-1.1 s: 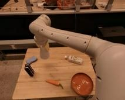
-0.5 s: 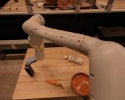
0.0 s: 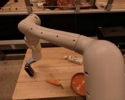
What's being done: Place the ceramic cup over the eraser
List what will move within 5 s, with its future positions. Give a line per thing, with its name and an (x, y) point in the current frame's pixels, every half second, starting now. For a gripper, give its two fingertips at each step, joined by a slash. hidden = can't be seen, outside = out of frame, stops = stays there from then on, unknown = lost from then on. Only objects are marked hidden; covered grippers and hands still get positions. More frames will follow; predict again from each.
white ceramic cup: (37, 54) (34, 55) (33, 56) (32, 57) (31, 57) (31, 58) (30, 59) (30, 60) (30, 60) (30, 61) (30, 62)
robot's right gripper: (33, 49)/(31, 48) (31, 49)/(28, 49) (29, 50)/(26, 50) (28, 51)/(26, 50) (27, 52)/(25, 51) (27, 52)/(24, 51) (27, 53)/(24, 52) (26, 54)/(24, 53) (26, 54)/(24, 54) (27, 55)/(24, 54) (27, 56)/(24, 55)

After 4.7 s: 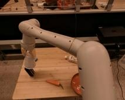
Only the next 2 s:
white ceramic cup: (30, 62) (30, 62) (28, 62) (27, 63) (27, 64)
robot's right gripper: (27, 56)/(24, 55) (26, 56)/(24, 55) (24, 56)/(21, 56) (23, 58)/(20, 57) (25, 59)/(17, 58)

